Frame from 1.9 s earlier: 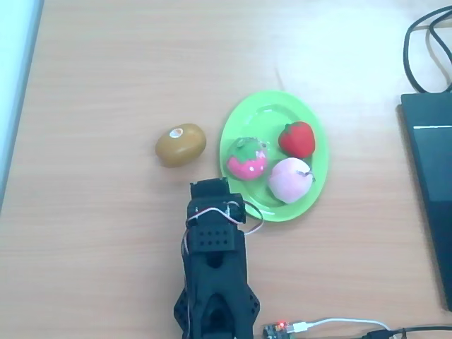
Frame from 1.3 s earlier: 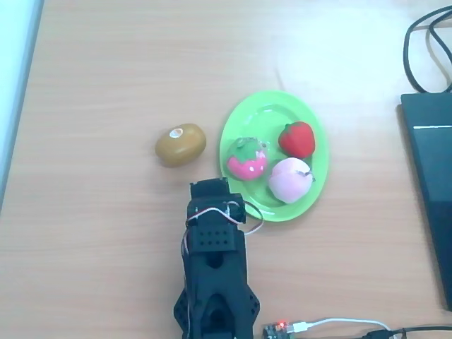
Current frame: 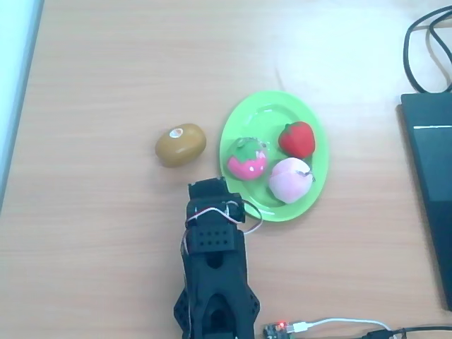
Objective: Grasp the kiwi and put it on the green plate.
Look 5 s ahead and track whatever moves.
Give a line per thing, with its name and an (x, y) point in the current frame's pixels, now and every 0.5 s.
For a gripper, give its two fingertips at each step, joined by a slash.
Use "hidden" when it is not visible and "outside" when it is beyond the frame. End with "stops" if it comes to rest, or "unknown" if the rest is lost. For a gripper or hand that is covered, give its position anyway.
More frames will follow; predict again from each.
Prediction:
brown kiwi: (181, 145) (181, 145) (181, 145) (181, 145) (181, 145) (181, 145) (180, 145) (180, 145) (181, 147) (184, 150) (186, 153)
gripper: (214, 210)/(214, 210) (213, 205)/(213, 205) (200, 164)/(200, 164) (197, 160)/(191, 127) (197, 158)/(189, 119) (201, 167)/(193, 122) (198, 162)/(188, 117) (195, 159)/(183, 116) (196, 173)/(183, 131) (196, 176)/(185, 140) (195, 170)/(187, 141)

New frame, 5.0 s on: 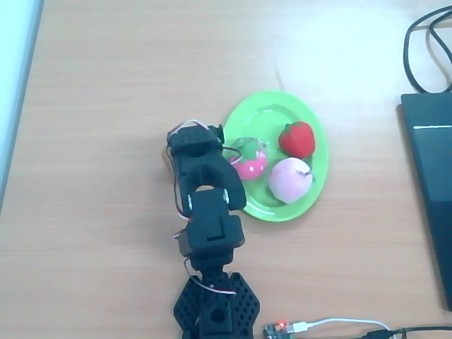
brown kiwi: (186, 153) (198, 120) (218, 94) hidden hidden hidden hidden hidden hidden hidden (259, 119)
pink plush strawberry: (246, 159) (246, 159) (246, 159) (246, 159) hidden hidden hidden hidden hidden hidden (249, 171)
gripper: (195, 170)/(187, 141) (195, 142)/(187, 112) (225, 113)/(222, 82) (257, 129)/(259, 100) (261, 134)/(263, 105) (261, 135)/(264, 106) (261, 135)/(264, 98) (263, 137)/(268, 99) (265, 137)/(270, 99) (251, 141)/(254, 102) (241, 138)/(243, 98)

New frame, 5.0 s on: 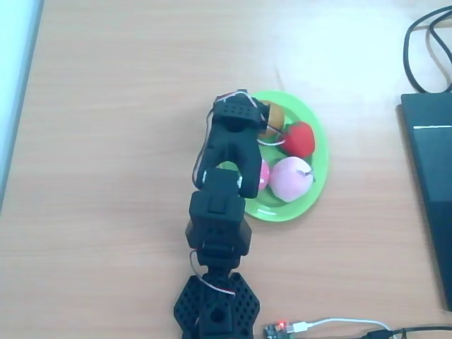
pink plush strawberry: (249, 171) (232, 175) (234, 178) (246, 176) (247, 180) (240, 175) (245, 169) (253, 164) (256, 161) stops
gripper: (241, 138)/(243, 98) (228, 127)/(229, 86) (237, 129)/(239, 88) (253, 139)/(253, 132) (249, 152)/(249, 152) (239, 139)/(239, 139) (230, 141)/(230, 141) (211, 148)/(211, 148) (208, 167)/(208, 167) (208, 192)/(208, 192) (211, 213)/(211, 213)

